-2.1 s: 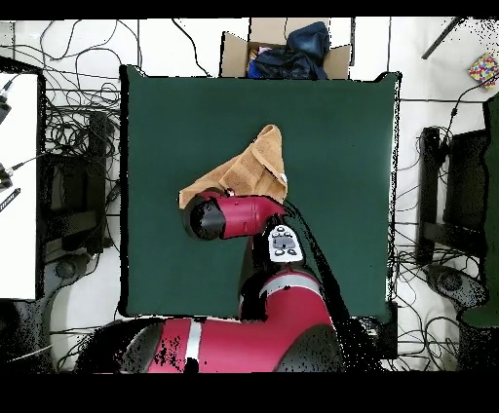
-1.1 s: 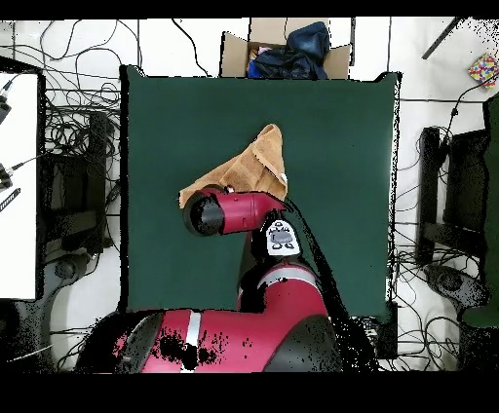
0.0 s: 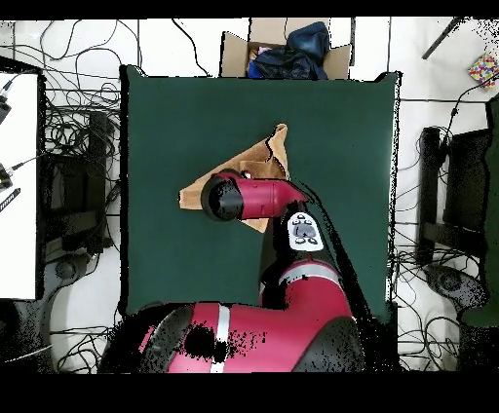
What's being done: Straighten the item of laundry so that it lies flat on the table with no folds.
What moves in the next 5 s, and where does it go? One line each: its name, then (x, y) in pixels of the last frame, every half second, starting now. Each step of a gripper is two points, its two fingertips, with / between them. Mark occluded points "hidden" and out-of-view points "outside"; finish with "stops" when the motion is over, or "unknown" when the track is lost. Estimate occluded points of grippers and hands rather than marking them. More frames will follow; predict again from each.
gripper: (228, 174)/(241, 172) (232, 167)/(246, 165) (234, 159)/(248, 158) (241, 152)/(255, 150) (248, 153)/(261, 151) (247, 158)/(261, 157) (243, 167)/(257, 166) (235, 171)/(249, 169) stops

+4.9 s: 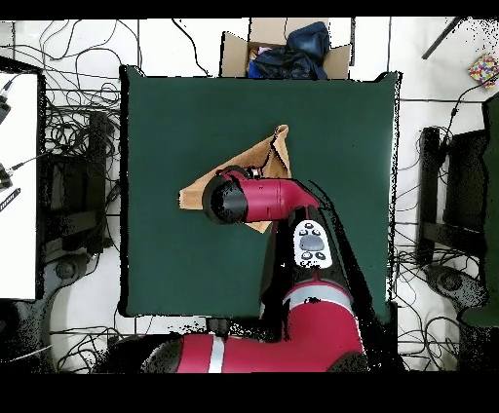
gripper: (235, 170)/(249, 167) (235, 172)/(249, 169) (237, 178)/(251, 175) (239, 183)/(253, 180) (238, 191)/(252, 188) (242, 195)/(255, 193) (234, 197)/(246, 195) (228, 196)/(240, 193) (227, 195)/(240, 192) (229, 189)/(242, 187) (229, 187)/(242, 185)

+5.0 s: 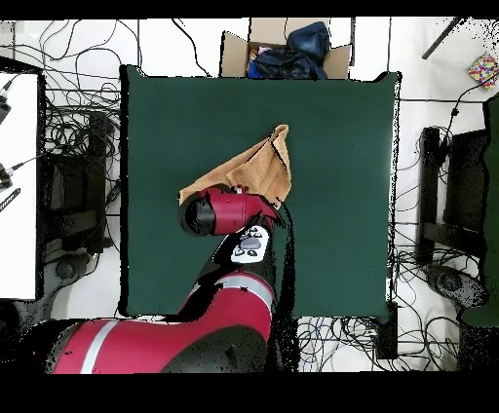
tan towel: (247, 185) (247, 185) (247, 185) (247, 185) (247, 185) (247, 184) (248, 183) (250, 182) (256, 186) (262, 209) (266, 211)
gripper: (229, 189)/(242, 187) (229, 184)/(241, 182) (228, 182)/(240, 180) (228, 182)/(240, 180) (233, 180)/(233, 180) (233, 180)/(233, 180) (233, 176)/(233, 176) (237, 170)/(237, 170) (245, 171)/(245, 171) (248, 198)/(248, 198) (255, 230)/(255, 230)

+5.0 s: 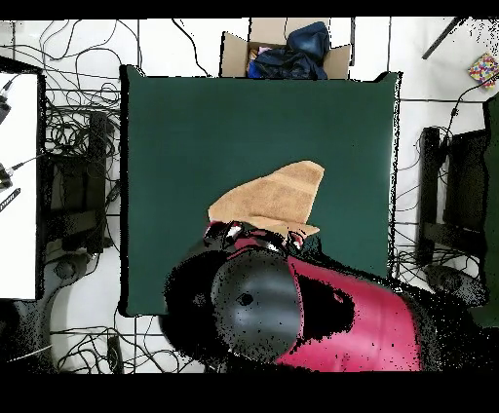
gripper: (264, 232)/(264, 232) (308, 232)/(308, 232) (292, 176)/(292, 176) (278, 162)/(298, 165) (272, 181)/(290, 182) (262, 189)/(280, 190) (269, 186)/(286, 186) (278, 175)/(295, 175) (278, 166)/(294, 166) (285, 159)/(301, 159) (286, 141)/(302, 141)

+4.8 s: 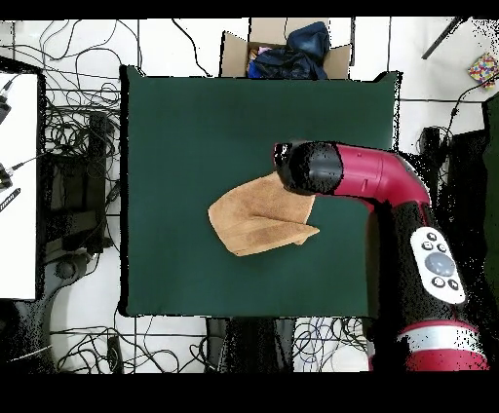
gripper: (288, 151)/(304, 150) (283, 136)/(298, 135) (279, 137)/(294, 136) (291, 133)/(306, 132) (309, 133)/(324, 131) (313, 131)/(328, 129) (310, 136)/(325, 133) (303, 141)/(318, 139) (294, 143)/(308, 141) (288, 152)/(302, 149) (300, 155)/(314, 152)

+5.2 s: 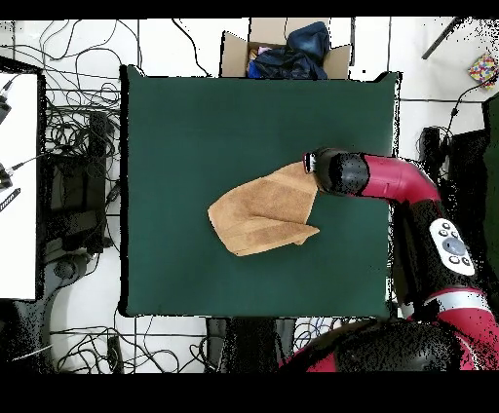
tan towel: (267, 210) (267, 210) (267, 210) (267, 210) (267, 210) (268, 209) (270, 207) (271, 206) (274, 206) (292, 206) (318, 170)
gripper: (310, 155)/(323, 153) (321, 155)/(335, 154) (314, 164)/(327, 162) (302, 176)/(316, 174) (299, 176)/(312, 173) (299, 174)/(312, 171) (306, 169)/(309, 169) (308, 169)/(308, 169) (311, 170)/(311, 170) (325, 175)/(325, 175) (335, 161)/(335, 161)

